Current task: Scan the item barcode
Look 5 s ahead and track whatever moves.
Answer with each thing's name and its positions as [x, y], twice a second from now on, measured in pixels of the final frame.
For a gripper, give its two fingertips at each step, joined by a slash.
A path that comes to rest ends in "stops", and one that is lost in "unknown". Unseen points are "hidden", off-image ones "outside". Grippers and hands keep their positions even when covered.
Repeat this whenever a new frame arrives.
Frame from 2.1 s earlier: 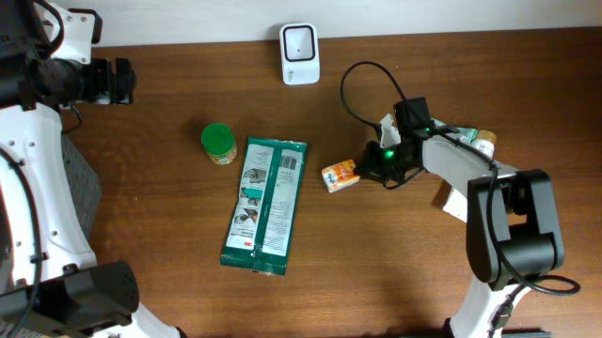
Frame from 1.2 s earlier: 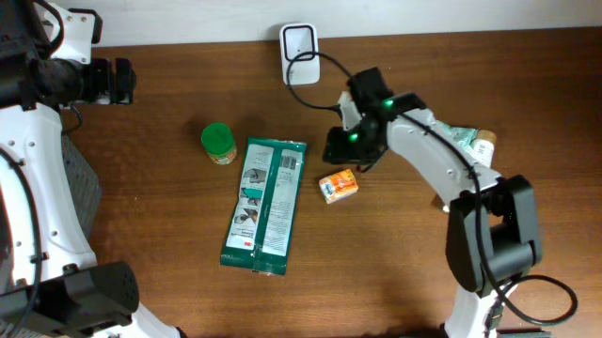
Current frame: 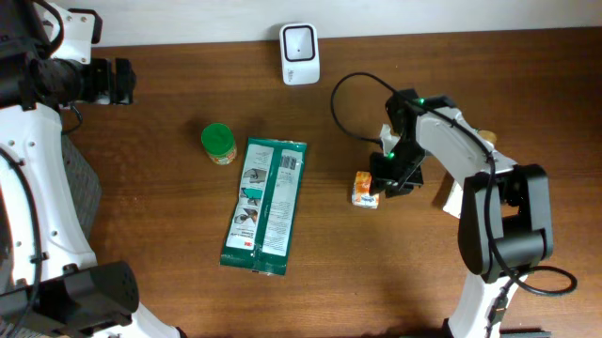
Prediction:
small orange tissue pack: [366, 190] [364, 190] [361, 181] [357, 162] [355, 163] [338, 152] [322, 128] [322, 74] hidden hidden hidden
robot's right gripper: [372, 195]/[383, 197] [368, 199]/[368, 199] [362, 186]/[362, 186] [361, 173]/[362, 173] [361, 173]/[362, 173] [339, 171]/[339, 171] [326, 136]/[326, 136] [335, 103]/[335, 103] [326, 23]/[326, 23] [311, 40]/[311, 40] [321, 47]/[321, 47]

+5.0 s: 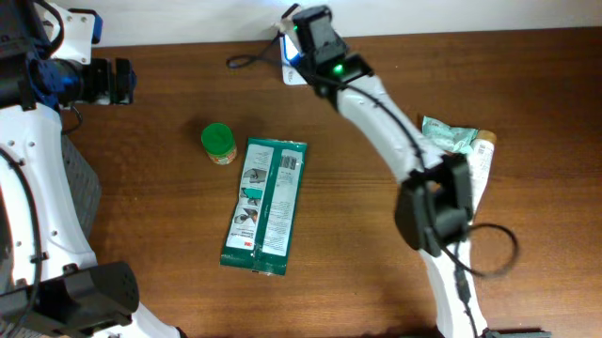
small orange tissue pack: hidden [420, 141] [435, 181] [435, 181] [435, 181] hidden hidden hidden [435, 181] stops
green and white 3M gloves packet: [264, 206] [264, 206] [264, 206] [264, 206] [264, 206] [264, 206] [270, 203] [276, 200] [283, 197] [286, 197] [308, 181]
robot's left gripper: [79, 75]/[134, 78] [79, 75]/[134, 78] [79, 75]/[134, 78] [79, 75]/[134, 78] [152, 108]/[163, 107] [240, 204]/[240, 204] [247, 203]/[247, 203] [262, 213]/[262, 213] [262, 214]/[262, 214] [264, 215]/[264, 215] [265, 207]/[265, 207]
robot's right gripper: [316, 46]/[316, 46] [424, 153]/[424, 153] [403, 161]/[425, 164] [335, 168]/[356, 167] [321, 165]/[342, 164] [315, 166]/[333, 166] [303, 187]/[320, 189] [301, 189]/[316, 191] [288, 179]/[296, 180] [286, 178]/[289, 179] [294, 175]/[294, 175]

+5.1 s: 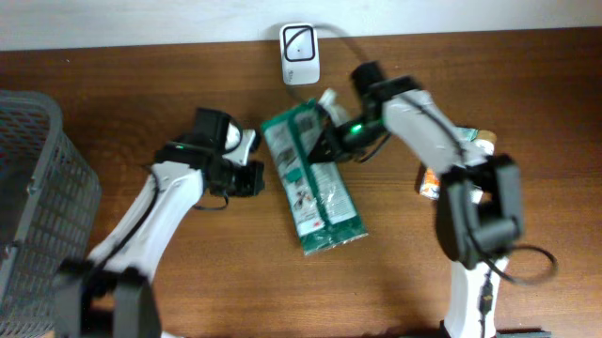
green and white 3M gloves packet: [313, 177] hidden hidden hidden [346, 53] [369, 78] [406, 120] [444, 162] [459, 178] stops
robot's left gripper: [264, 191]/[264, 191] [121, 152]/[169, 138] stops
robot's right gripper: [311, 162]/[311, 162] [347, 148]/[347, 148] [357, 143]/[357, 143] [355, 7]/[356, 7] [343, 44]/[343, 44] [340, 56]/[340, 56] [405, 112]/[405, 112] [470, 149]/[510, 164] [305, 96]/[345, 83] [202, 140]/[232, 115] [201, 150]/[222, 128]

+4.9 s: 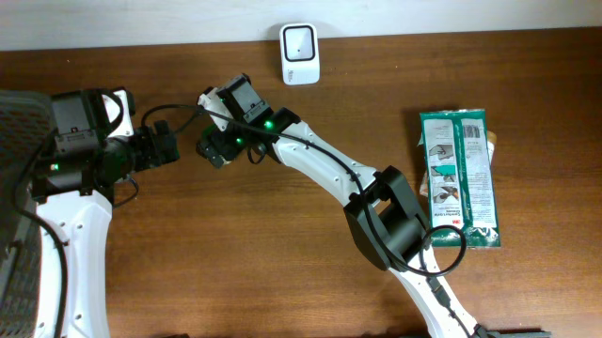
small jar with green lid: [219, 144] [223, 144] [292, 147] [320, 156] [320, 157] [320, 157] [320, 157] [320, 156] [320, 154] [313, 123] hidden
robot's right gripper: [199, 153]/[225, 127] [207, 152]/[224, 135] [286, 138]/[305, 126] [306, 164]/[330, 148] [306, 146]/[343, 127] [309, 131]/[352, 121] [305, 139]/[346, 131] [299, 153]/[336, 145] [309, 159]/[335, 154] [297, 119]/[310, 116] [302, 92]/[315, 83]

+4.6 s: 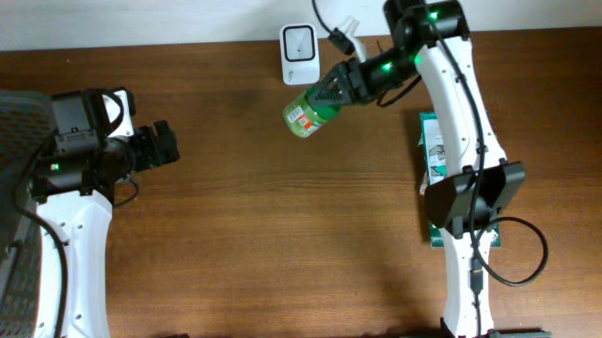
small jar with green lid: [310, 112] hidden hidden hidden hidden [407, 122] stops
robot's right gripper: [311, 102]/[321, 102] [288, 72]/[304, 58] [297, 20]/outside [302, 35]/[308, 16] [380, 86]/[394, 72] [390, 129]/[420, 109] [418, 69]/[475, 57] [419, 72]/[475, 63] [433, 173]/[493, 157] [409, 205]/[457, 193] [407, 210]/[453, 198]

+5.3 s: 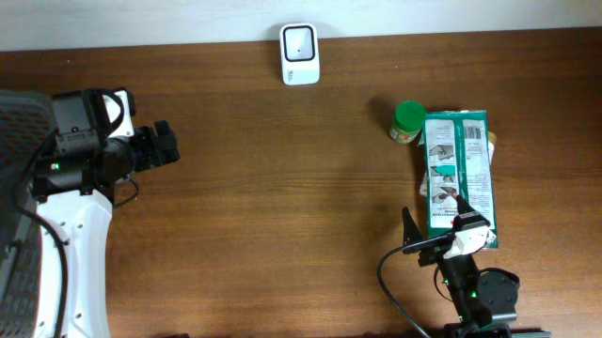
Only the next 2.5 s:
robot's left gripper: [125, 152]/[173, 138] [102, 141]/[161, 134] [124, 212]/[176, 202] [136, 223]/[185, 213] stops

